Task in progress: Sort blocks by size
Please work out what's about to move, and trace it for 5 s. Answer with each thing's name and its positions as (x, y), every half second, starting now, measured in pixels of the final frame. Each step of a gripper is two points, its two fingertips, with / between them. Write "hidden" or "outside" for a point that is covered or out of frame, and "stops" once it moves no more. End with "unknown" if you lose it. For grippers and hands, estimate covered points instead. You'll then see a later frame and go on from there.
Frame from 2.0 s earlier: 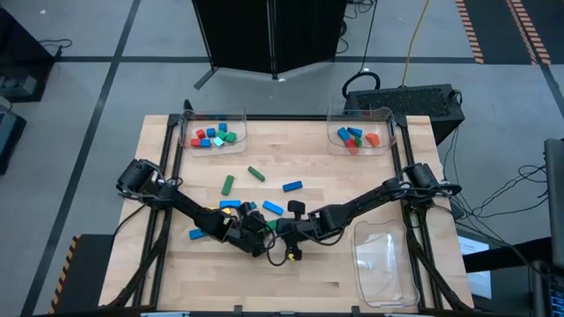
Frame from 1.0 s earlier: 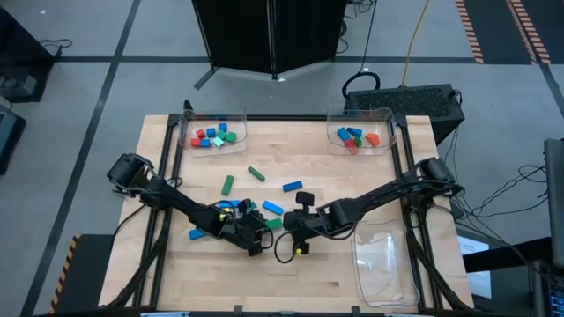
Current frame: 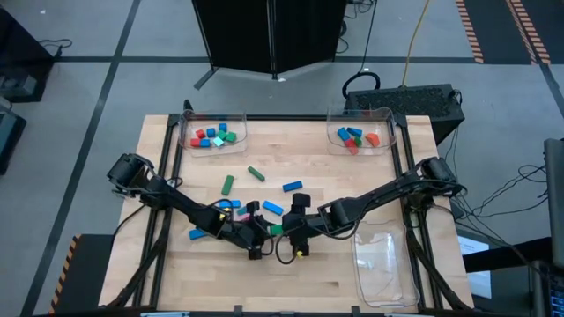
green rectangular block: (277, 230) (279, 231) (280, 231) (280, 231) hidden hidden (357, 133) (359, 135) (363, 139) (367, 143) (369, 146)
robot's left gripper: (276, 226)/(276, 234) (279, 227)/(279, 235) (281, 227)/(281, 236) (279, 222)/(281, 234) (269, 212)/(273, 227) (258, 205)/(262, 220) (250, 200)/(255, 215) stops
robot's right gripper: (284, 233)/(284, 217) (283, 237)/(283, 221) (283, 234)/(283, 224) (287, 229)/(287, 221) (296, 207)/(298, 200) (315, 167)/(319, 159) (342, 134)/(347, 129) (361, 131)/(367, 128) (363, 134)/(369, 130) (362, 133)/(371, 128) (357, 119)/(367, 114)

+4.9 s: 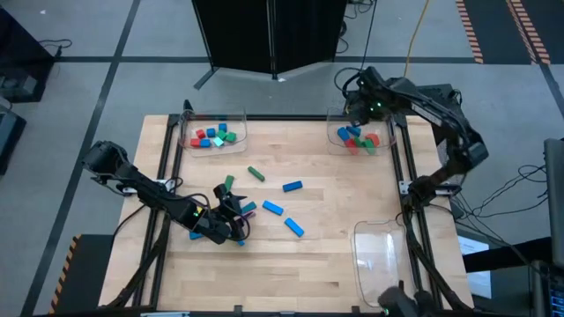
long pink block: (244, 217) (244, 217) (244, 217) (244, 217) (244, 217) (244, 217) (244, 218) (247, 219) (255, 220) (264, 221) (273, 219)
robot's left gripper: (247, 198)/(253, 212) (248, 197)/(253, 211) (251, 199)/(256, 213) (250, 201)/(255, 216) (247, 201)/(251, 215) (243, 210)/(246, 222) (240, 213)/(243, 224) (242, 216)/(244, 225) (248, 219)/(249, 222) (261, 220)/(262, 223) (269, 219)/(269, 222)
robot's right gripper: (361, 121)/(371, 117) (339, 126)/(348, 120) (318, 151)/(326, 143) (306, 173)/(311, 164) (290, 190)/(294, 181) (288, 198)/(291, 188) (288, 198)/(291, 189) (288, 200)/(291, 190) (280, 215)/(281, 204) (279, 221)/(279, 209) (278, 221)/(278, 209)

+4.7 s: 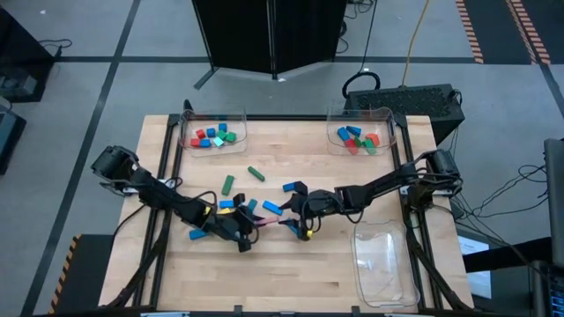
long pink block: (267, 221) (277, 217) (287, 214) (307, 216) (342, 228) (368, 235) (373, 240) (369, 244) stops
robot's left gripper: (265, 220)/(265, 223) (269, 220)/(269, 223) (270, 219)/(270, 223) (264, 215)/(266, 224) (263, 210)/(266, 219) (263, 209)/(266, 217) (263, 207)/(266, 216) (258, 192)/(262, 200) (254, 189)/(259, 196) (246, 176)/(250, 184) (249, 167)/(248, 175)
robot's right gripper: (278, 221)/(278, 209) (278, 220)/(277, 212) (280, 217)/(280, 215) (312, 215)/(312, 212) (347, 227)/(347, 224) (371, 234)/(371, 231) (376, 239)/(377, 237) (372, 251)/(375, 244) (378, 252)/(382, 244) (376, 252)/(379, 243) (370, 259)/(371, 249)

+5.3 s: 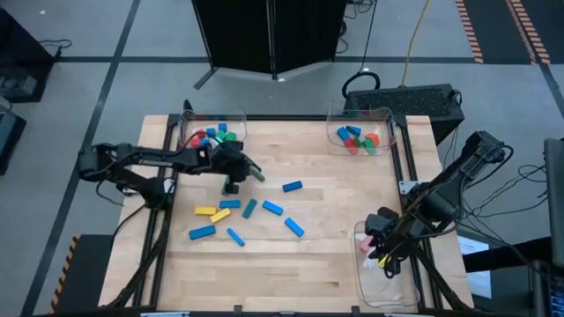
long dark green block: (256, 173) (256, 173) (262, 175) (267, 179) (272, 184) (277, 189) (284, 193) (290, 197) (290, 199) (292, 200) (310, 205)
robot's left gripper: (252, 165)/(251, 174) (254, 165)/(252, 173) (257, 170)/(255, 177) (257, 175)/(257, 177) (266, 174)/(266, 177) (281, 191)/(280, 194) (286, 197)/(286, 200) (287, 196)/(287, 200) (287, 196)/(287, 200) (286, 196)/(285, 200) (282, 196)/(282, 205)
robot's right gripper: (369, 257)/(370, 247) (371, 255)/(371, 245) (369, 254)/(370, 244) (368, 252)/(369, 242) (352, 229)/(355, 219) (338, 215)/(342, 205) (312, 204)/(318, 190) (295, 204)/(298, 189) (294, 199)/(296, 191) (294, 201)/(295, 199) (312, 206)/(312, 204)

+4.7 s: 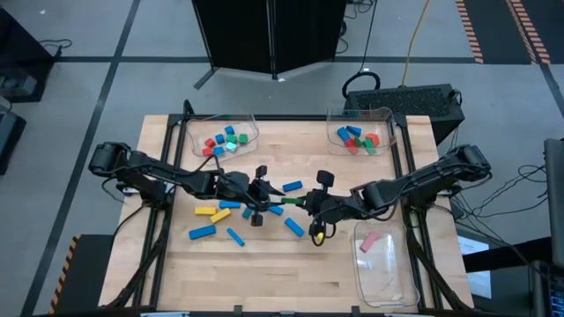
long dark green block: (293, 201) (321, 209) (349, 220) (369, 246) (382, 262) hidden hidden hidden hidden hidden hidden
robot's left gripper: (285, 195)/(285, 202) (279, 200)/(278, 208) (256, 208)/(256, 216) (238, 212)/(239, 220) (224, 217)/(225, 225) (217, 221)/(219, 229) (211, 228)/(213, 235) (200, 222)/(203, 237) (200, 221)/(203, 236) (204, 227)/(205, 234) (207, 225)/(208, 232)
robot's right gripper: (298, 203)/(298, 200) (324, 209)/(325, 206) (354, 220)/(355, 215) (374, 250)/(374, 247) (385, 266)/(386, 264) (376, 262)/(377, 257) (370, 260)/(373, 250) (369, 258)/(371, 248) (364, 255)/(367, 245) stops

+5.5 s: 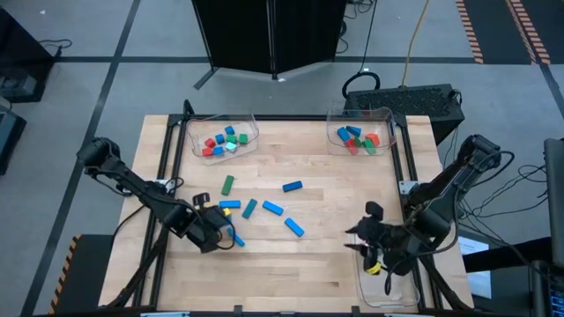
large blue block: hidden hidden hidden (265, 191) (270, 192) (273, 192) (278, 192) (304, 204) (344, 225) (376, 256) (386, 268)
robot's left gripper: (219, 219)/(220, 226) (239, 206)/(240, 213) (252, 194)/(254, 202) (265, 186)/(267, 193) (271, 188)/(273, 195) (272, 188)/(274, 194) (270, 190)/(273, 198) (258, 188)/(263, 199) stops
robot's right gripper: (345, 244)/(346, 233) (327, 224)/(330, 214) (308, 218)/(312, 208) (290, 204)/(295, 196) (275, 201)/(280, 194) (273, 195)/(277, 190) (277, 194)/(278, 192) (306, 201)/(307, 198) (349, 226)/(349, 224) (384, 255)/(385, 253) (385, 273)/(385, 271)

